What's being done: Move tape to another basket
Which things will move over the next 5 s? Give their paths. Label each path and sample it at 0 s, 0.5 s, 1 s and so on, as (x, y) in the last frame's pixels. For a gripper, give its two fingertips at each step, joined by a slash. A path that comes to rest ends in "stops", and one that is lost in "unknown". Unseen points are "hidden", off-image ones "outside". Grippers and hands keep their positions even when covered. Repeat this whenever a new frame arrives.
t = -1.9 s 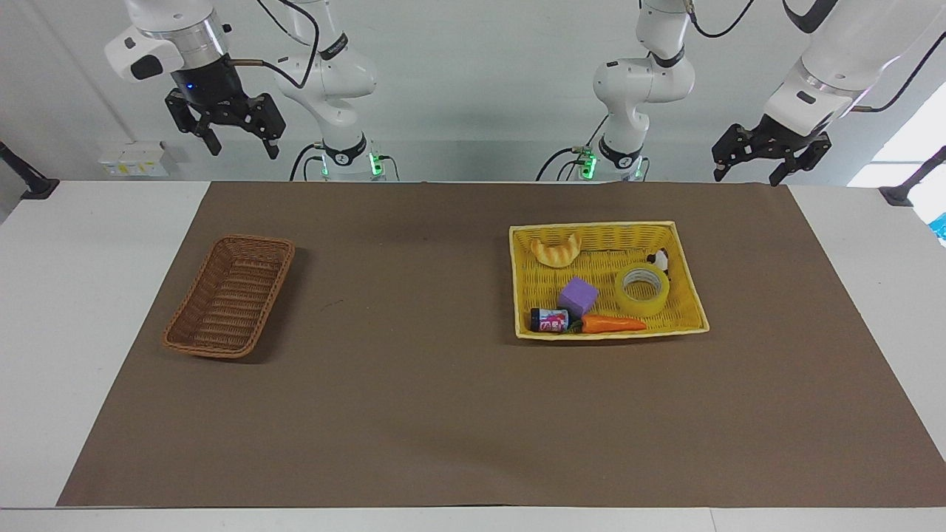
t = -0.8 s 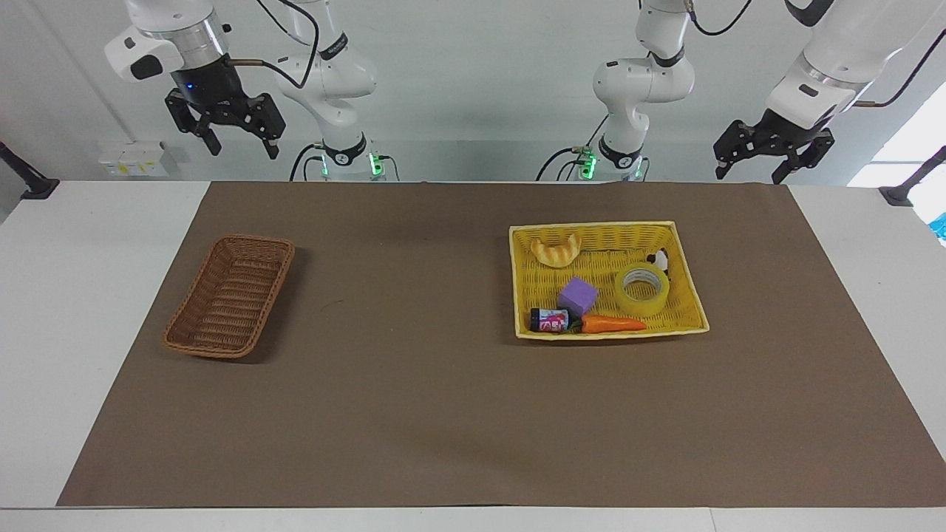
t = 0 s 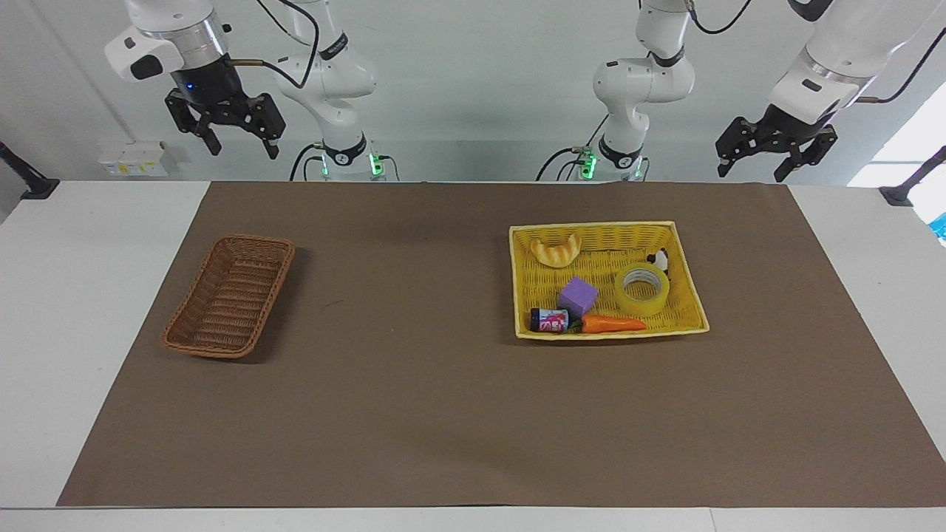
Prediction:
yellow tape roll: (641, 290) (641, 290) (641, 290) (641, 290) (641, 290) (641, 290) (641, 288) (636, 280) (625, 264) (550, 242) (453, 198)
robot's left gripper: (726, 172)/(779, 176) (726, 172)/(779, 176) (720, 180)/(772, 184) (677, 213)/(727, 221) (655, 250)/(700, 259) (641, 291)/(681, 300) (649, 299)/(662, 302) (661, 281)/(672, 283) (620, 263)/(630, 263) (527, 232)/(537, 233) (458, 201)/(468, 203)
robot's right gripper: (221, 150)/(274, 153) (221, 150)/(274, 153) (221, 150)/(274, 153) (222, 150)/(276, 153) (224, 151)/(278, 153) (237, 162)/(290, 162) (241, 163)/(293, 163) (252, 164)/(303, 160) (304, 169)/(346, 155) (344, 187)/(378, 171) (370, 207)/(402, 190)

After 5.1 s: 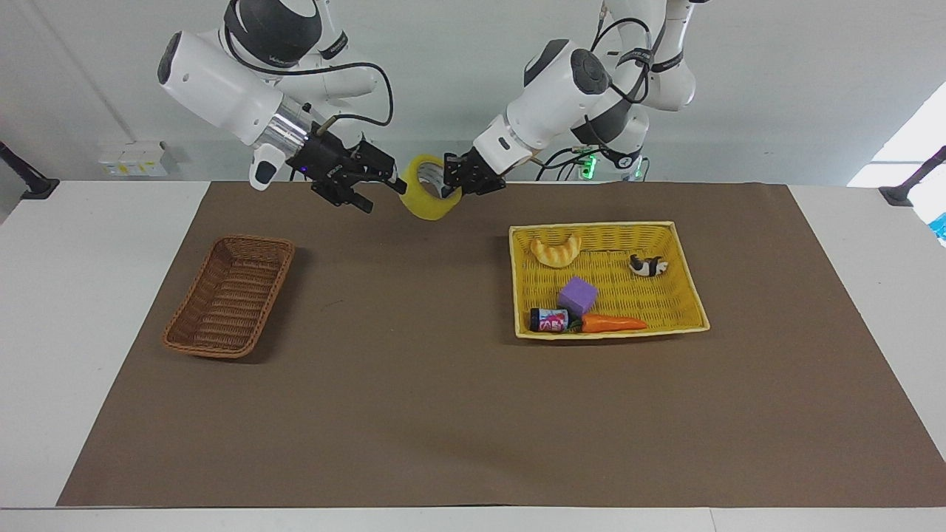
yellow tape roll: (429, 186) (405, 180) (392, 185) (380, 189) (359, 195) (300, 213) (239, 262) (218, 287) (214, 300) (220, 303) (233, 300)
robot's left gripper: (445, 194)/(454, 197) (417, 188)/(426, 191) (405, 191)/(414, 195) (397, 188)/(410, 193) (415, 172)/(450, 188) (507, 221)/(543, 226) (635, 251)/(676, 255) (690, 227)/(739, 230) (717, 195)/(769, 198) (716, 194)/(767, 197) (720, 188)/(772, 191)
robot's right gripper: (375, 207)/(406, 189) (372, 200)/(402, 179) (372, 193)/(395, 174) (383, 187)/(384, 187) (358, 196)/(358, 196) (294, 216)/(294, 216) (246, 265)/(246, 265) (218, 288)/(218, 288) (223, 299)/(223, 299) (227, 303)/(234, 300) (226, 296)/(266, 284)

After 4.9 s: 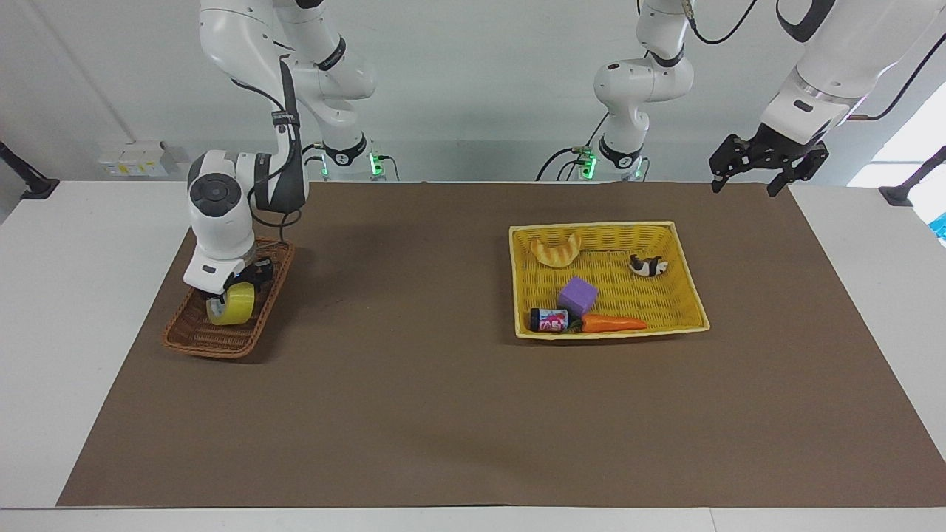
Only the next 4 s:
robot's right gripper: (224, 299)/(258, 288) (245, 276)/(288, 264) (245, 244)/(294, 241) (221, 186)/(275, 188) (200, 169)/(256, 171) (206, 166)/(263, 168) (214, 168)/(269, 168) stops

